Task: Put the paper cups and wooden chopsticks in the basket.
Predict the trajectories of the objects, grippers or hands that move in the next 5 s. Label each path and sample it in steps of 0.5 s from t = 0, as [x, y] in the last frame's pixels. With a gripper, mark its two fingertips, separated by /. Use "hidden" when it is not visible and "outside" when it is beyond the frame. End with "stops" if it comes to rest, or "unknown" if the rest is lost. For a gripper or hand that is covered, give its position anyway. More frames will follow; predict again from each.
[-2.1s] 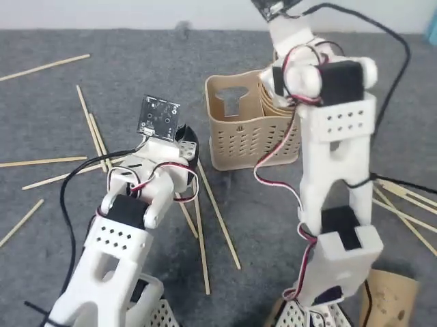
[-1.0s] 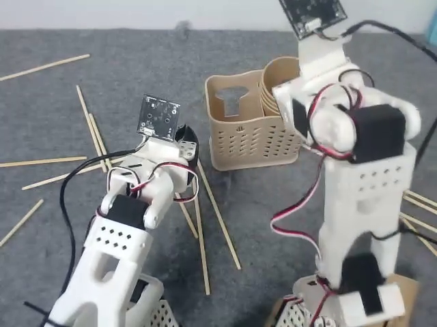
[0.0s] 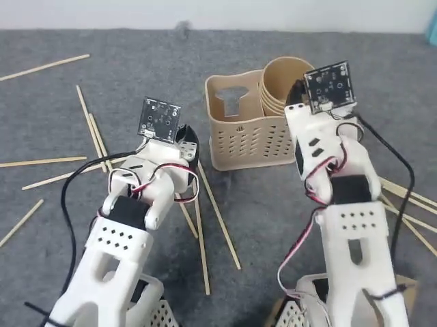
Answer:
brown paper cup: [388, 300] [388, 300] [388, 300] [388, 300] [388, 300] [388, 300] [393, 296] [400, 252] [404, 240] [402, 242] [399, 244]
right gripper: [298, 83]/[306, 82] [298, 92]/[306, 91] [335, 132]/[344, 131] [396, 191]/[407, 191] [414, 250]/[429, 252] [413, 277]/[429, 282] [414, 280]/[424, 284] [416, 240]/[426, 243] [422, 230]/[432, 233] [420, 233]/[429, 236] [415, 237]/[423, 240]

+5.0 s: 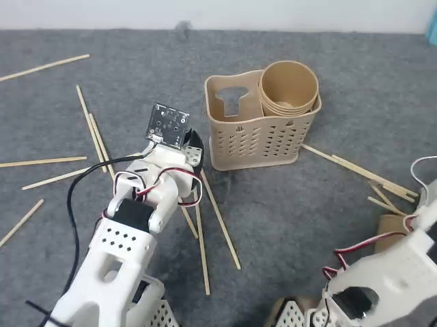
brown paper cup: [399, 244] [394, 253] [400, 272] [404, 290] [404, 300] [402, 286] [397, 217] [374, 105] [336, 47] [312, 68] [296, 82]
right gripper: [415, 237]/[423, 240] [410, 248]/[418, 251] [412, 262]/[420, 264] [419, 280]/[427, 283] [423, 292]/[431, 295] [422, 278]/[430, 280] [418, 213]/[426, 214] [397, 110]/[405, 110] [362, 56]/[370, 56] [336, 74]/[344, 74] [320, 87]/[328, 86]

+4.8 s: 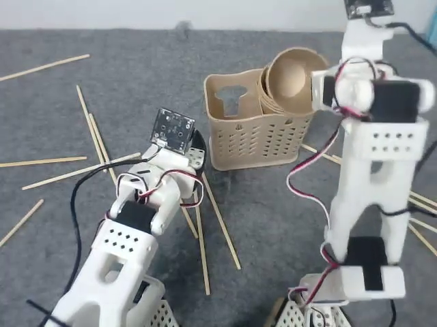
brown paper cup: [298, 81] [295, 82] [291, 83] stops
left gripper: [191, 131]/[197, 130] [192, 132]/[197, 130] [192, 132]/[198, 131] [193, 132]/[198, 131] [193, 132]/[198, 131] [183, 129]/[189, 127] [135, 120]/[142, 118] [3, 113]/[13, 109] [2, 101]/[10, 95] [1, 89]/[6, 82] [0, 76]/[3, 68]
right gripper: [321, 85]/[328, 85] [318, 89]/[328, 88] [314, 93]/[328, 91] [305, 89]/[319, 89] [300, 85]/[312, 86] [317, 108]/[328, 109] [354, 172]/[366, 173] [345, 208]/[355, 209] [344, 208]/[353, 209] stops

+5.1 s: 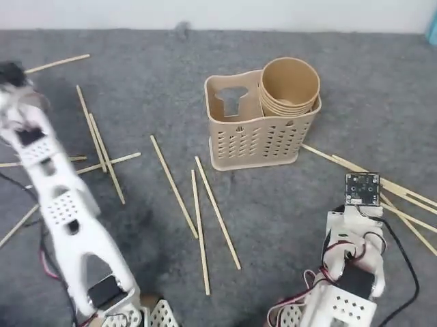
wooden chopstick: [92, 128] [92, 128] [92, 128] [92, 128] [94, 127] [95, 127] [95, 127] [95, 127] [78, 137] [50, 152] [30, 191]
left gripper: [7, 78]/[17, 69] [25, 92]/[34, 85] [36, 114]/[55, 97] [45, 115]/[64, 95] [74, 123]/[89, 109] [76, 121]/[90, 107] [78, 119]/[91, 106] [84, 117]/[93, 109] [69, 122]/[76, 118] [41, 132]/[48, 128] [16, 162]/[23, 158]

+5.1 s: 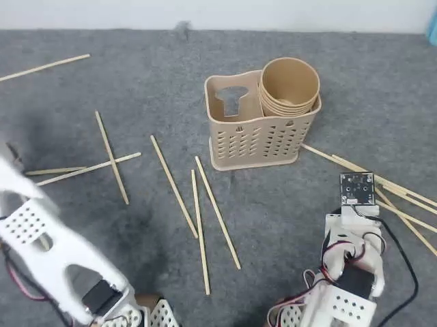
wooden chopstick: [27, 204] [14, 200] [14, 200] [18, 200] [22, 202] hidden hidden hidden hidden hidden hidden
left gripper: [12, 173]/[19, 169] [8, 181]/[16, 177] [0, 180]/[8, 170] [9, 175]/[17, 168] [9, 172]/[18, 166] outside outside outside outside outside [0, 150]/[0, 136]

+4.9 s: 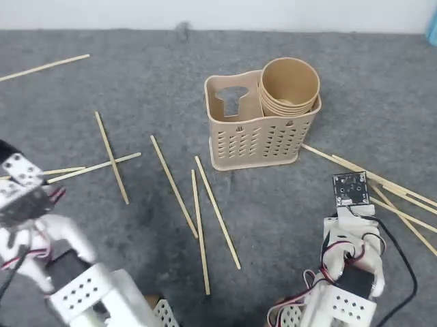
left gripper: [0, 149]/[0, 135] [0, 154]/[0, 139] [0, 136]/[0, 119] [0, 91]/[0, 78] [0, 51]/[0, 43] [11, 37]/[14, 34] [14, 39]/[18, 36] [8, 40]/[10, 37] [1, 42]/[2, 37] stops

